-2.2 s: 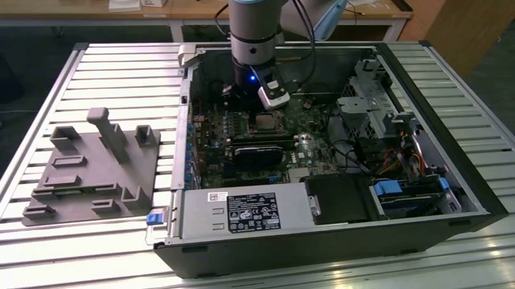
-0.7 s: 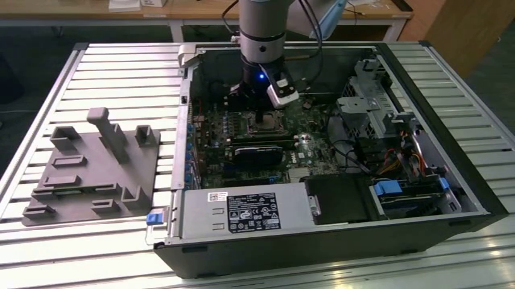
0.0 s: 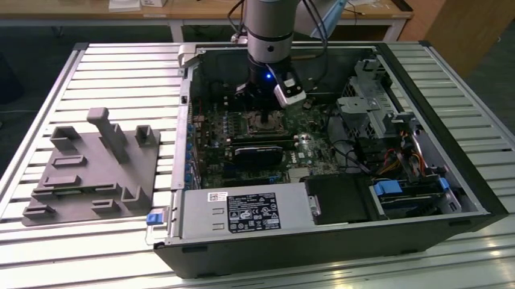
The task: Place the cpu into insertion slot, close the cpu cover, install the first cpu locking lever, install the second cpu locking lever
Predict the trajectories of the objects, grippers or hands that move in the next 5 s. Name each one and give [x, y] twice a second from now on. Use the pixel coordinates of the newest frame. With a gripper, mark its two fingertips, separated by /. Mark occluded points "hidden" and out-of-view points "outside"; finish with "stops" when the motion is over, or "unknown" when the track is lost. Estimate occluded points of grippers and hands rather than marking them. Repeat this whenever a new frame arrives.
gripper: [265, 122]/[264, 122] [265, 122]/[264, 122] [265, 120]/[265, 120] [265, 116]/[265, 116] [265, 115]/[265, 115] [265, 115]/[265, 115] [265, 115]/[265, 115] [265, 115]/[265, 115] [262, 115]/[262, 115] [256, 115]/[255, 115] [250, 116]/[249, 116]

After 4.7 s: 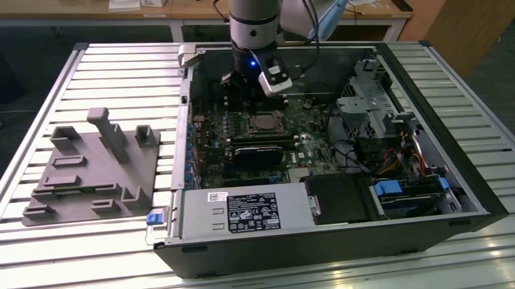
gripper: [253, 115]/[253, 115] [248, 116]/[247, 116] [247, 115]/[247, 115] [248, 112]/[248, 112] [248, 111]/[248, 111] [244, 111]/[244, 111] [240, 111]/[240, 111] [239, 107]/[239, 107] [237, 105]/[237, 105] [236, 101]/[236, 101] [236, 98]/[236, 98]

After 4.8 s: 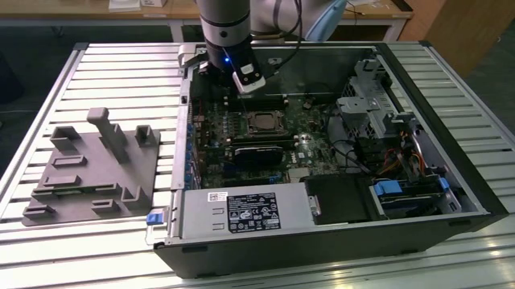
metal cpu locking lever: [242, 104] [245, 102] [251, 103] [261, 105] stops
gripper: [236, 98]/[235, 98] [238, 98]/[237, 98] [243, 98]/[243, 98] [251, 97]/[251, 97] [253, 97]/[253, 97] [253, 97]/[253, 97] [255, 98]/[255, 98] [257, 100]/[256, 100] [257, 101]/[257, 101] stops

